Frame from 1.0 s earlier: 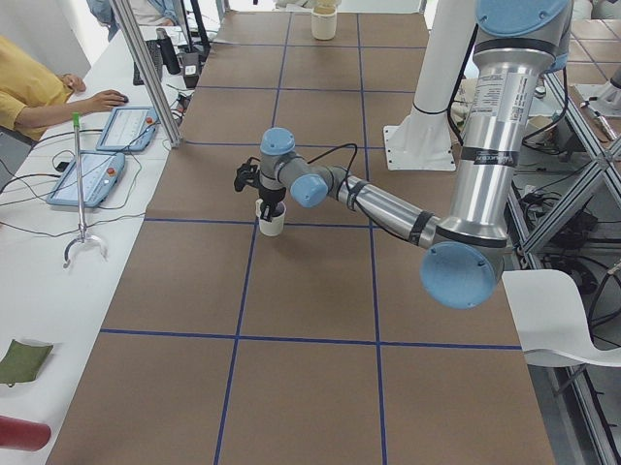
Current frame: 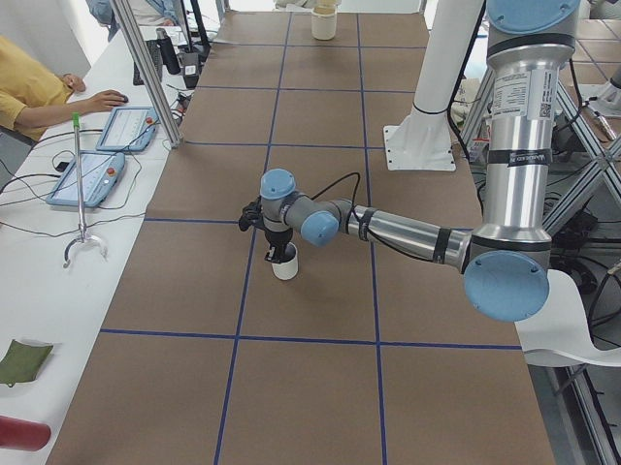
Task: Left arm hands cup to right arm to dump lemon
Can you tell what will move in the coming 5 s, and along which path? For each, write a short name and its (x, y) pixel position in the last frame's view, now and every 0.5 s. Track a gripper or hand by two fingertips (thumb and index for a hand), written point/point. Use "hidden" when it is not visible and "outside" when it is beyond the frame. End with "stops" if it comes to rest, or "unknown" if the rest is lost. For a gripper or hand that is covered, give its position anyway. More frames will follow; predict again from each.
human hand on the right: (115, 93)/(127, 98) (115, 93)/(127, 98) (115, 93)/(127, 98) (112, 91)/(124, 95) (106, 88)/(118, 90) (100, 84)/(112, 85) (84, 82)/(92, 86) (70, 85)/(75, 92) (68, 93)/(73, 99) (67, 101)/(73, 109) (66, 108)/(74, 119)
robot's left gripper: (279, 261)/(280, 258) (260, 272)/(273, 250) (242, 307)/(259, 278) (260, 344)/(272, 311) (266, 349)/(278, 315) (266, 346)/(278, 312) (264, 343)/(277, 309) stops
robot's right gripper: outside (272, 2)/outside (274, 3)/outside (274, 3)/outside (280, 8)/outside (285, 12)/(282, 3) (289, 14)/(286, 5) (293, 16)/(291, 7) (303, 19)/(302, 11) stops

